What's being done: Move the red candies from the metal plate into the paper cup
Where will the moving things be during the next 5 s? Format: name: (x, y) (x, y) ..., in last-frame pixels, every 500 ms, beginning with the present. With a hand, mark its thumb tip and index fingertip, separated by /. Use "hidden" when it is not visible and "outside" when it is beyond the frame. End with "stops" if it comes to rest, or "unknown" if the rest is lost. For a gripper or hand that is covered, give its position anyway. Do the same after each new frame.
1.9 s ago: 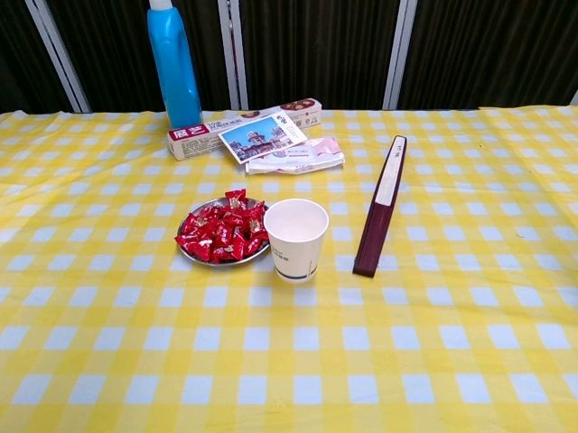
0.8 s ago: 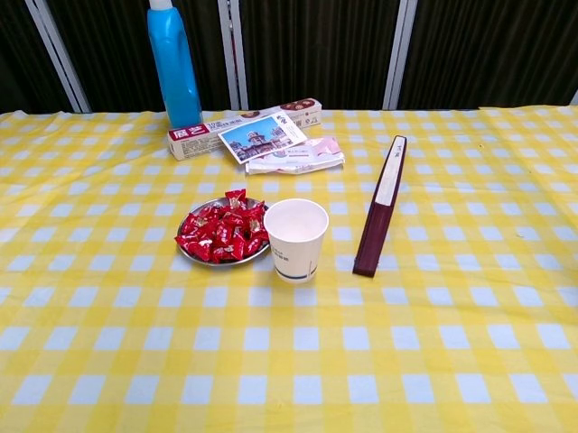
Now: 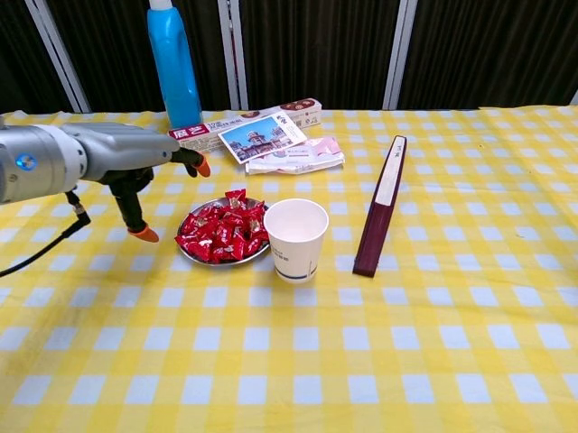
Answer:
red wrapped candy: (232, 217) (232, 217) (231, 220) (219, 214) (204, 188) (238, 160) (289, 155) (304, 169) (302, 183) (306, 193) (333, 233)
red wrapped candy: (222, 235) (222, 235) (223, 235) (222, 235) (210, 211) (243, 184) (294, 180) (309, 192) (307, 209) (307, 222) (306, 225)
red wrapped candy: (209, 226) (209, 226) (209, 226) (210, 226) (200, 204) (233, 176) (284, 172) (299, 185) (298, 201) (296, 210) (292, 208)
robot hand: (157, 240)/(207, 175) (198, 244)/(239, 187) (206, 255)/(239, 209) (213, 247)/(230, 223) (206, 221)/(212, 205) (241, 194)/(247, 178) (293, 191)/(299, 176) (308, 206)/(314, 189) (303, 222)/(312, 203) (298, 227)/(309, 202) (294, 220)/(301, 200)

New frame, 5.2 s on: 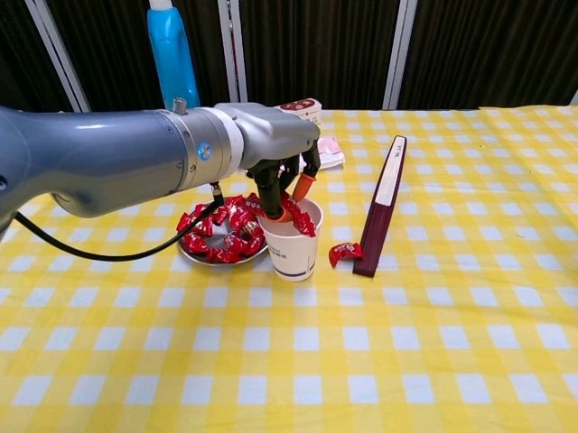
red wrapped candy: (304, 224) (293, 245) (270, 286) (264, 297) (264, 297) (264, 297) (264, 297) (264, 300) (259, 304) (243, 305) (245, 262)
red wrapped candy: (290, 206) (293, 205) (300, 205) (294, 233) stops
robot hand: (292, 217)/(296, 200) (293, 215)/(298, 197) (296, 211)/(304, 193) (290, 208)/(309, 179) (260, 202)/(299, 164) (182, 270)/(240, 240) (193, 298)/(242, 276) (221, 305)/(266, 285) (234, 304)/(268, 286) (237, 306)/(245, 295) (238, 265)/(241, 254)

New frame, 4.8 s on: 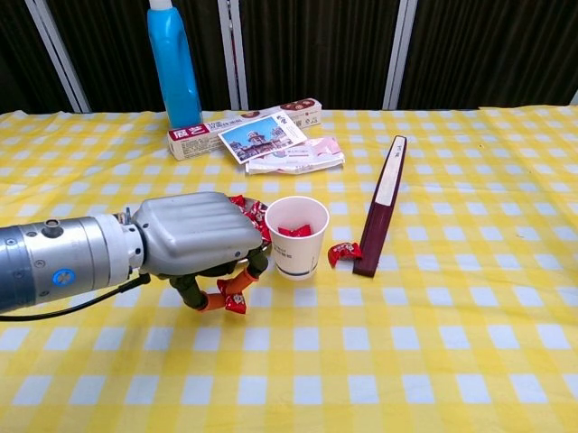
white paper cup: (297, 237) (297, 237) (297, 237) (297, 237) (297, 237) (295, 241) (290, 248) (286, 259) stops
red wrapped candy: (232, 297) (272, 191) (308, 207) (304, 232) (304, 232) (303, 236) (299, 244) (296, 256) stops
red wrapped candy: (294, 233) (294, 233) (294, 233) (291, 235) (291, 235) (289, 238) (285, 244) (282, 256) stops
robot hand: (226, 300)/(228, 290) (263, 193)/(266, 182) (301, 209)/(305, 198) (286, 216)/(322, 180) (258, 216)/(308, 162) (268, 238)/(309, 193) (269, 257)/(308, 217) (261, 270)/(308, 228) (266, 239)/(323, 187) (268, 195)/(325, 142) (281, 187)/(333, 154)

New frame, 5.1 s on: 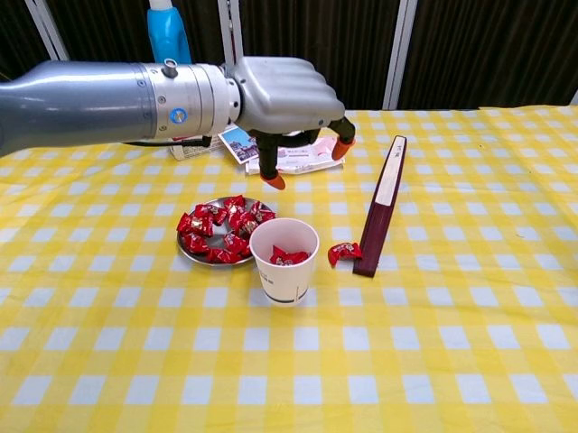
red wrapped candy: (345, 253) (345, 253) (345, 253) (343, 253) (335, 253) (319, 196) (309, 171) (305, 219) (299, 245) (286, 263) (286, 263)
red wrapped candy: (281, 258) (281, 263) (281, 263) (280, 264) (275, 265) stops
robot hand: (284, 188)/(335, 159) (299, 240)/(348, 216) (316, 252)/(355, 232) (324, 258)/(352, 245) (326, 255)/(339, 247) (310, 198)/(321, 190) (297, 176)/(311, 162) (292, 225)/(307, 211) (283, 246)/(308, 225) (262, 246)/(312, 213) (213, 199)/(270, 138)

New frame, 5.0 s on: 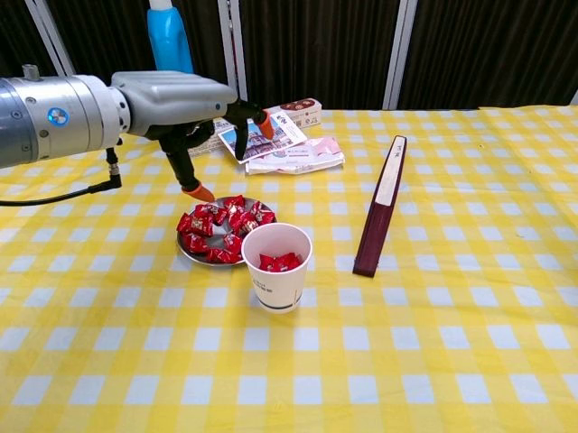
red wrapped candy: (235, 244) (235, 244) (235, 244) (234, 244) (226, 242) (216, 237) (213, 214) (229, 196) (265, 205) (285, 228) (284, 238)
red wrapped candy: (235, 207) (235, 207) (235, 207) (240, 218) (236, 232) (231, 237) (231, 220) (249, 203) (289, 216) (309, 240) (300, 251)
robot hand: (213, 199)/(270, 138) (183, 244)/(228, 195) (201, 250)/(245, 199) (210, 259)/(250, 214) (214, 259)/(241, 227) (212, 251)/(227, 229) (214, 226)/(222, 210) (235, 207)/(242, 192) (273, 218)/(281, 202) (294, 242)/(302, 226) (290, 252)/(303, 233)

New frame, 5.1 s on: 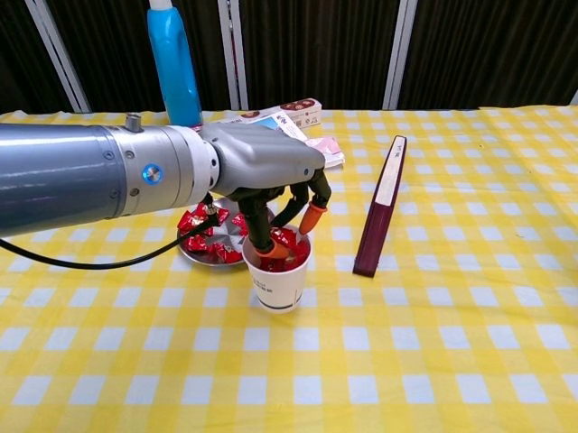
red wrapped candy: (283, 239) (280, 240) (269, 256) (266, 260) stops
red wrapped candy: (247, 221) (247, 221) (247, 221) (247, 221) (247, 221) (248, 222) (249, 223) (241, 229) (230, 240) (224, 239) (219, 232)
red wrapped candy: hidden (256, 208) (256, 208) (256, 208) (256, 208) (256, 209) (257, 210) (252, 223) (241, 238) (237, 235) (238, 226)
robot hand: (288, 253)/(303, 233) (283, 252)/(309, 220) (283, 238)/(319, 196) (226, 215)/(262, 169) (202, 234)/(237, 191) (212, 251)/(246, 210) (220, 256)/(253, 214) (223, 257)/(251, 224) (223, 257)/(234, 236) (219, 246)/(227, 232) (216, 221)/(225, 208)

